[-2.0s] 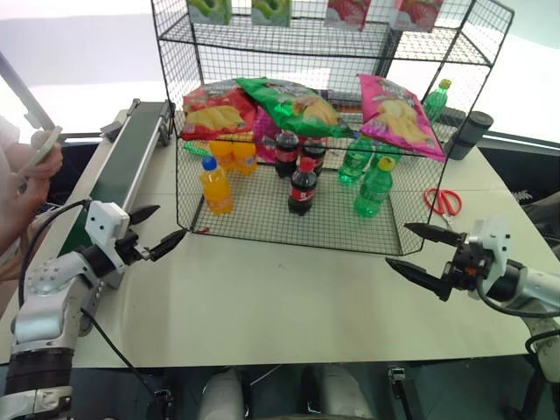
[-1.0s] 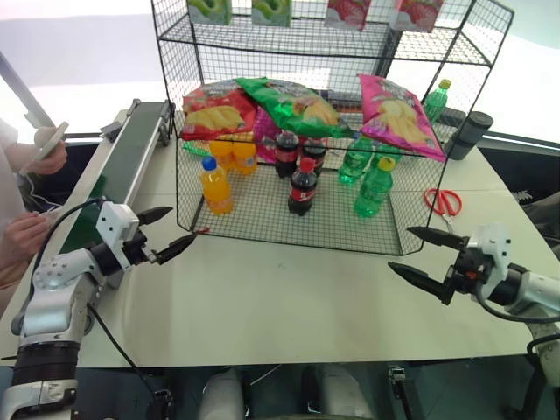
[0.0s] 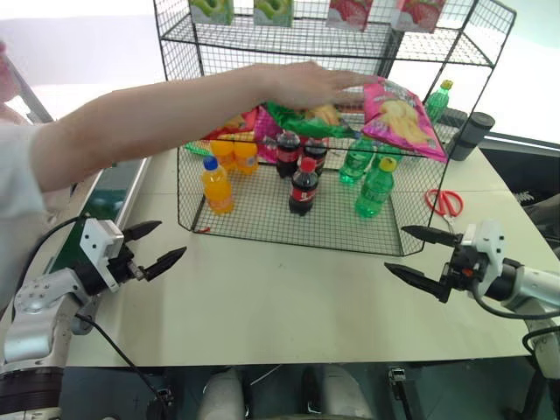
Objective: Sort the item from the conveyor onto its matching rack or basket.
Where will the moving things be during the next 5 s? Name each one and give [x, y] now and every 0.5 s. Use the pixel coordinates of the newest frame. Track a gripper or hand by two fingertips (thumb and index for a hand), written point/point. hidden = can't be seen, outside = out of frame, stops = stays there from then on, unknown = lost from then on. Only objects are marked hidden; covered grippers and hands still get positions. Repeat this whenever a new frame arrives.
pink chip bag: [399, 117] [392, 113] [173, 111] [66, 101] [123, 70] [126, 114] [122, 143] [111, 165] [95, 192] [80, 220] [66, 248]
left gripper: [162, 221]/[186, 247] [164, 219]/[188, 244] [167, 219]/[192, 245] [164, 224]/[189, 251] [140, 241]/[169, 266] [94, 239]/[134, 267] [47, 250]/[89, 277] [8, 279]/[45, 293] [10, 278]/[39, 289] [26, 266]/[44, 275] [43, 255]/[48, 262]
right gripper: [401, 228]/[383, 263] [396, 228]/[380, 263] [393, 227]/[375, 261] [381, 224]/[365, 259] [357, 217]/[346, 253] [333, 217]/[324, 253] [303, 218]/[296, 255] [281, 224]/[276, 264] [278, 224]/[273, 265] [281, 222]/[274, 263] [284, 220]/[276, 261]
hand on the left: [363, 97]/[378, 79] [371, 91]/[377, 72] [152, 76]/[168, 70] [51, 71]/[66, 61] [130, 73]/[142, 68] [67, 100]/[78, 92] [25, 174]/[32, 165] [36, 216]/[47, 216] [32, 235]/[41, 237] [33, 230]/[44, 232] [34, 226]/[46, 228]
hand on the right: outside outside outside outside [26, 96]/[39, 87] [34, 98]/[47, 96] [40, 101]/[55, 103] [46, 105]/[62, 109] [45, 107]/[61, 112] stops

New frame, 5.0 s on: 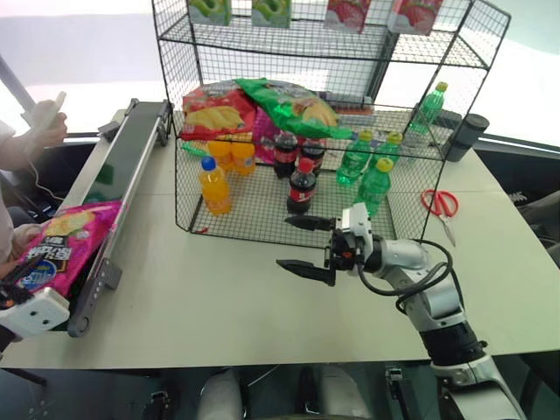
pink chip bag: [66, 248] [66, 221] [86, 199] [147, 224] [216, 234] [265, 238] [297, 229] [351, 184] [375, 161] [399, 138] [405, 121]
left gripper: [43, 255]/[48, 262] [32, 252]/[39, 256] [76, 199]/[73, 208] [134, 212]/[129, 222] [196, 216]/[191, 226] [232, 219]/[226, 230] [219, 222]/[218, 234] [210, 212]/[215, 230] [227, 197]/[238, 221] [243, 182]/[261, 213] [254, 180]/[273, 211]
right gripper: [284, 220]/[276, 261] [289, 220]/[278, 260] [304, 213]/[294, 251] [302, 229]/[293, 261] [298, 246]/[290, 272] [298, 259]/[291, 278] [318, 253]/[314, 265] [359, 217]/[356, 223] [393, 181]/[394, 180] [426, 145]/[432, 138] [431, 127]/[437, 118]

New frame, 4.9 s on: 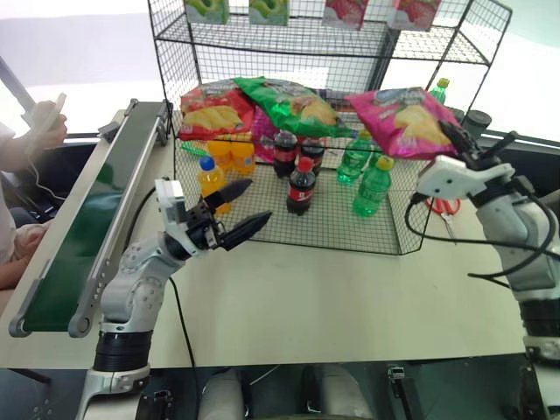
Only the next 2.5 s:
pink chip bag: [406, 123] [400, 114] [398, 107] [401, 98] [389, 98] [381, 106]
left gripper: [253, 179]/[272, 211] [256, 180]/[278, 211] [259, 183]/[282, 214] [262, 188]/[285, 219] stops
right gripper: [432, 129]/[438, 120] [427, 120]/[433, 111] [414, 123]/[445, 94] [402, 128]/[434, 99] [401, 121]/[409, 110] [397, 120]/[409, 105]

